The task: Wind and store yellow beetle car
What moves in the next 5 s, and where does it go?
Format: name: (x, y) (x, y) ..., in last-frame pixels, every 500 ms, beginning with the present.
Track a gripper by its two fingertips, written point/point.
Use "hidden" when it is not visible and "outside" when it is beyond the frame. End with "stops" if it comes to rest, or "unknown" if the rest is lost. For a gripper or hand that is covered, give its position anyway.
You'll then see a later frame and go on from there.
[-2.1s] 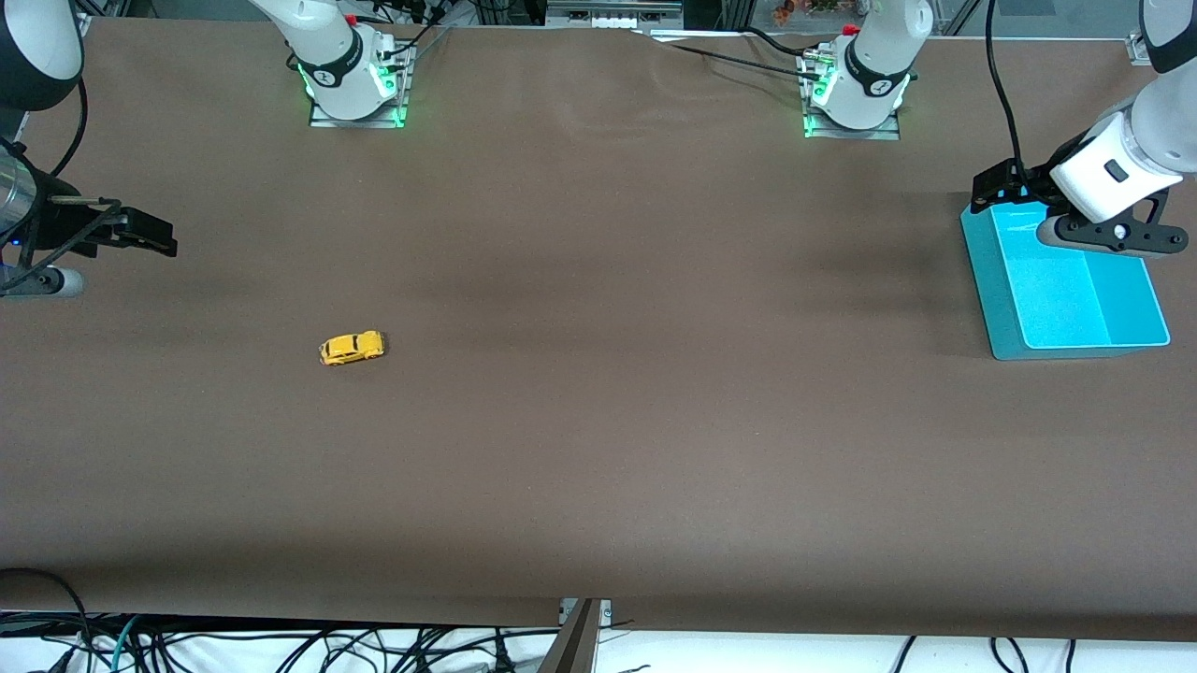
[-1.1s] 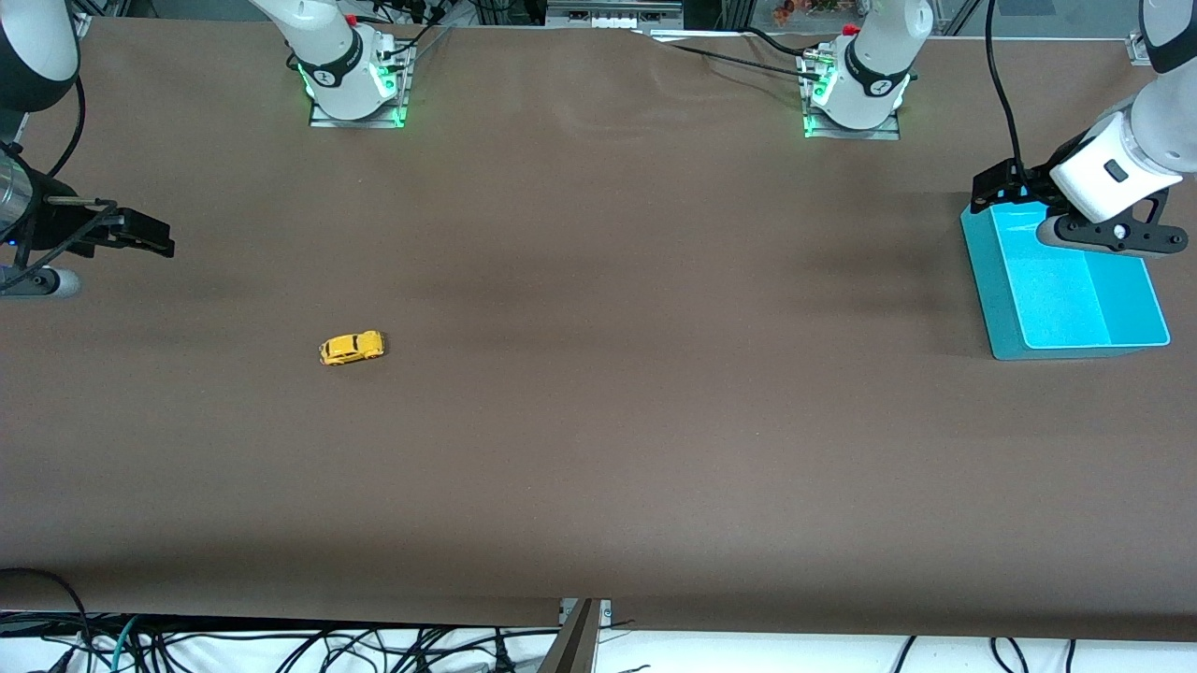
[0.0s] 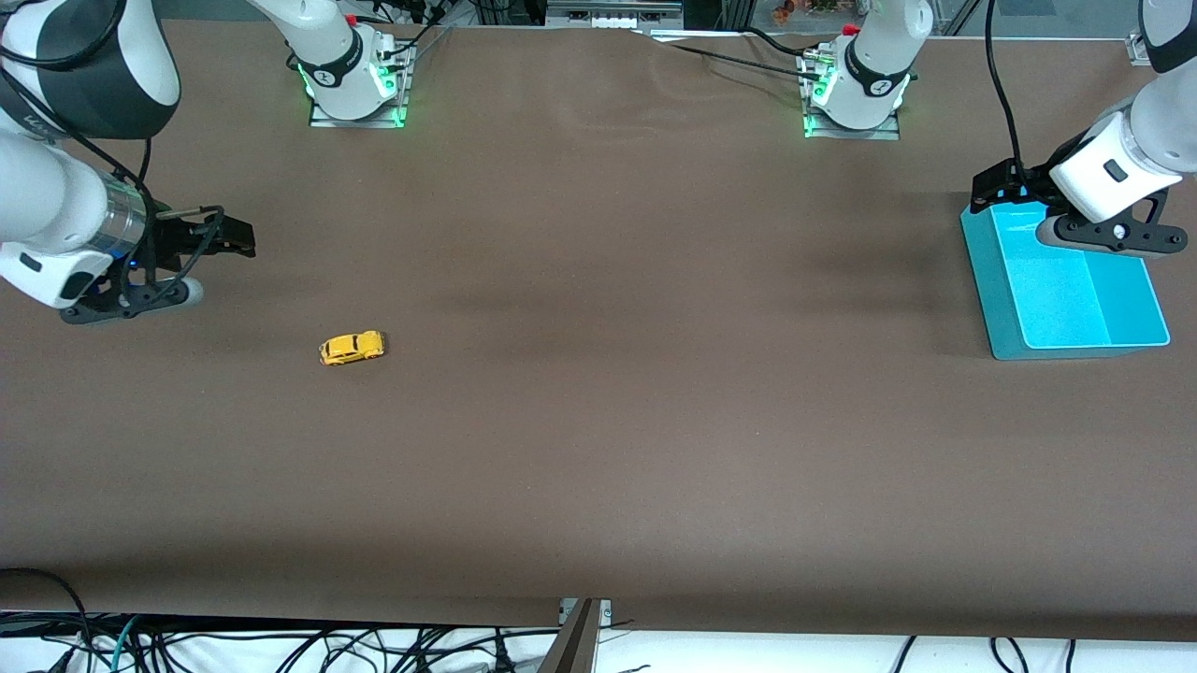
yellow beetle toy car: (353, 348) (353, 348) (353, 348) (353, 348) (353, 349) (353, 351) (353, 353) (346, 346) (334, 344) (288, 344) (245, 344)
robot's right gripper: (180, 264)/(247, 250) (205, 308)/(253, 263) (271, 349)/(293, 298) (310, 364)/(317, 315) (338, 376)/(335, 331) (347, 377)/(343, 334) (348, 365)/(347, 345) (339, 355)/(340, 335) (327, 352)/(329, 332) (277, 354)/(280, 334) (224, 352)/(229, 332)

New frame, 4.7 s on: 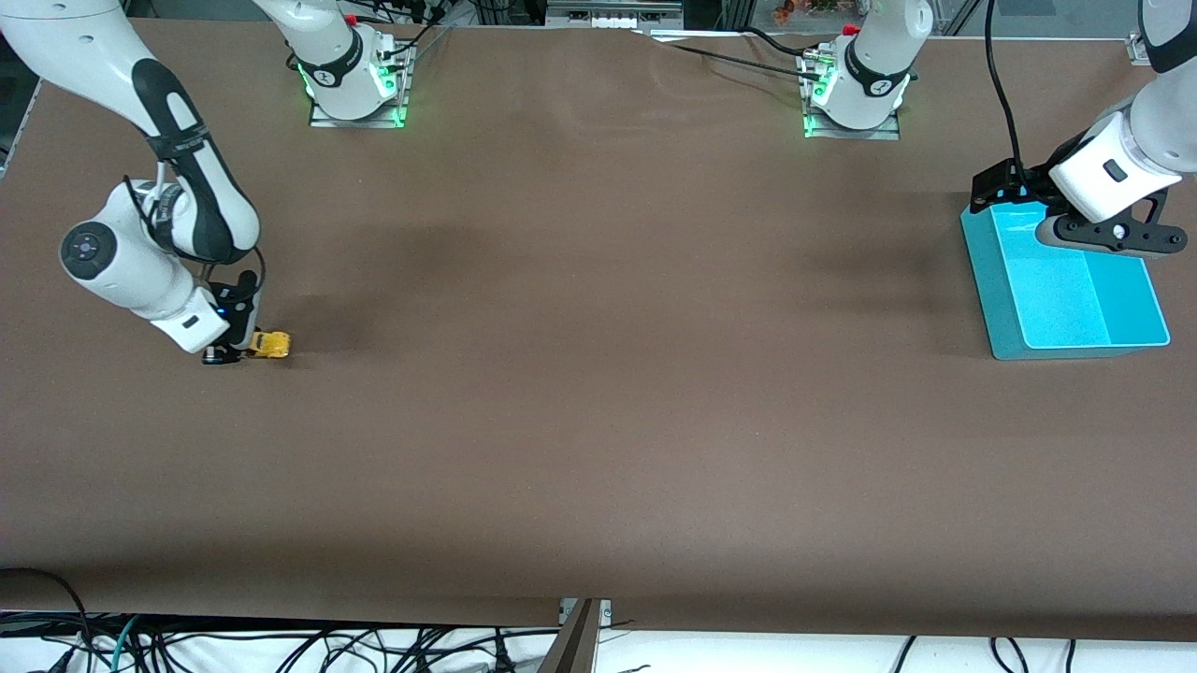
yellow beetle toy car: (258, 344) (232, 344) (326, 347) (482, 352) (732, 355) (901, 355) (961, 355) stops
robot's left gripper: (976, 205)/(1044, 214) (976, 205)/(1044, 214) (976, 205)/(1044, 214) (976, 205)/(1044, 214) (976, 205)/(1045, 214) (977, 208)/(1045, 215) (975, 208)/(1043, 215) (966, 236)/(1031, 242) (965, 268)/(1027, 272) (930, 299)/(985, 306) (956, 305)/(1001, 335)
robot's right gripper: (246, 353)/(251, 333) (221, 352)/(226, 332) (218, 368)/(227, 328) (205, 378)/(215, 331) (198, 381)/(210, 333) (179, 389)/(191, 338) (133, 394)/(157, 340) (122, 387)/(170, 338) (154, 349)/(215, 323) (162, 311)/(227, 293) (96, 303)/(168, 292)

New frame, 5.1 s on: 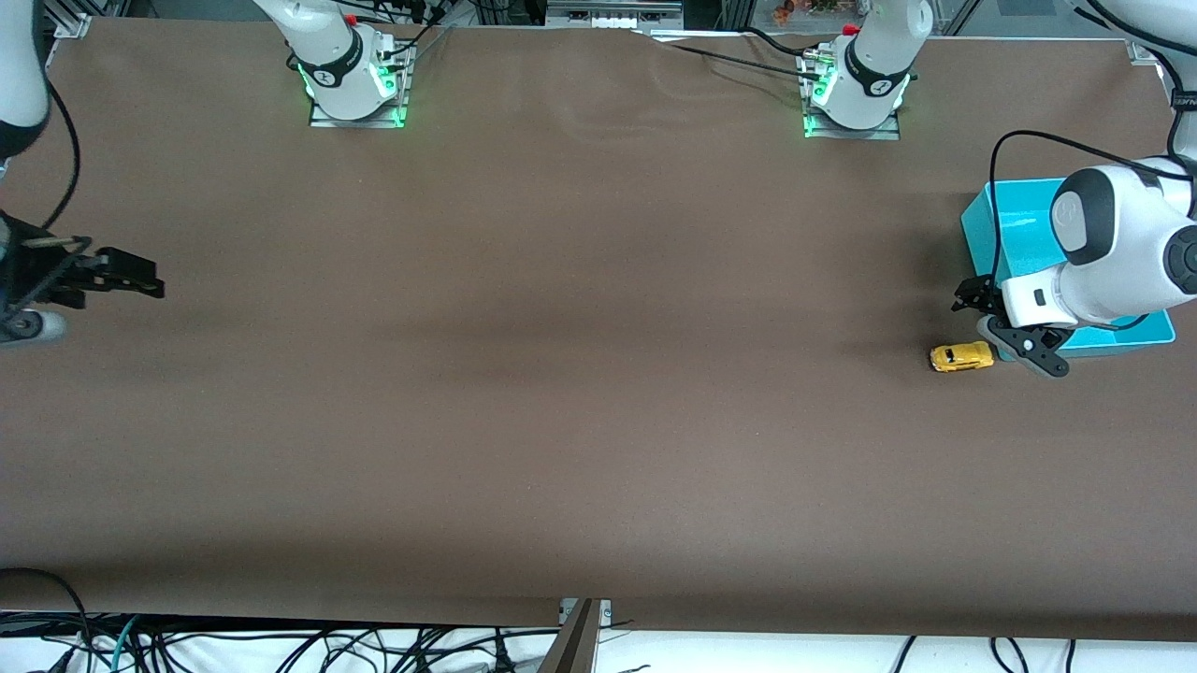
yellow beetle toy car: (961, 355) (961, 355) (961, 355) (961, 355) (1001, 317) (1043, 275) (1052, 260) (1047, 246) (1023, 230) stops
robot's left gripper: (957, 306)/(1001, 338) (959, 322)/(983, 367) (954, 323)/(970, 368) (961, 340)/(968, 362) (980, 324)/(986, 344) (1051, 260)/(1058, 282) (1091, 243)/(1096, 264) (1056, 228)/(1060, 247) (1021, 222)/(1023, 240) (1030, 204)/(1036, 246) (1064, 198)/(1085, 247)
robot's right gripper: (85, 300)/(158, 290) (67, 271)/(144, 265) (72, 250)/(147, 245) (79, 249)/(152, 248) (71, 250)/(144, 250) stops

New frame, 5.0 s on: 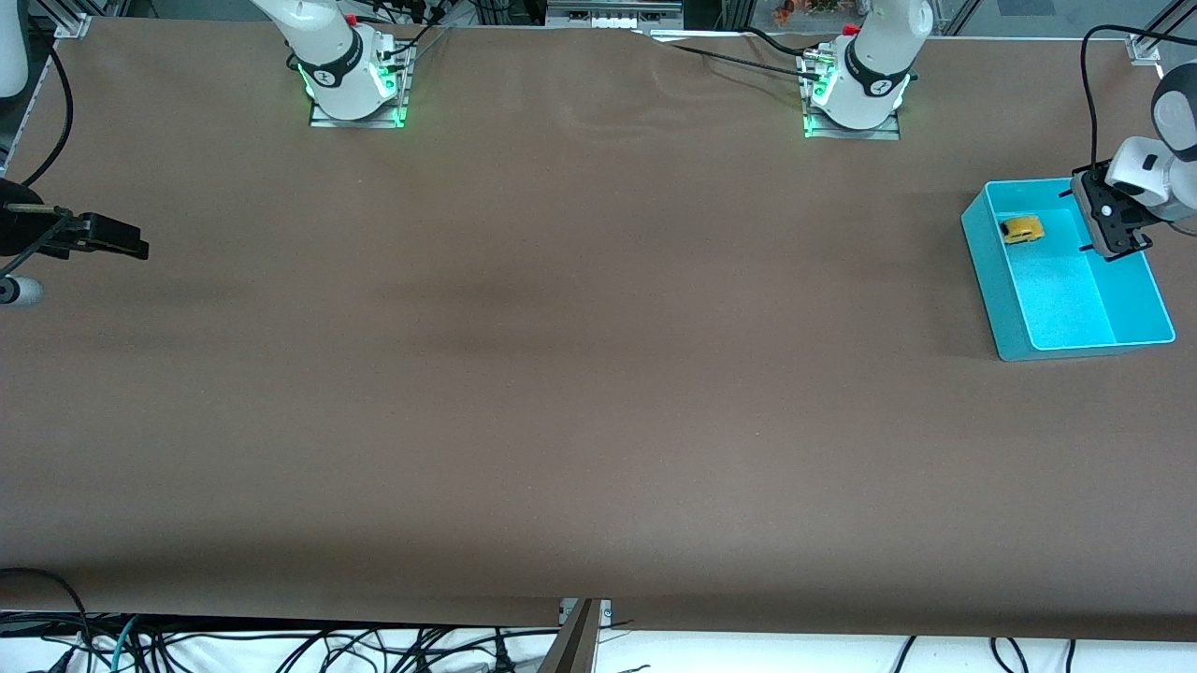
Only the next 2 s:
robot's left gripper: (1064, 198)/(1084, 246) (1024, 228)/(1066, 272) (967, 248)/(1029, 284) (968, 265)/(1040, 277) (961, 256)/(1035, 255)

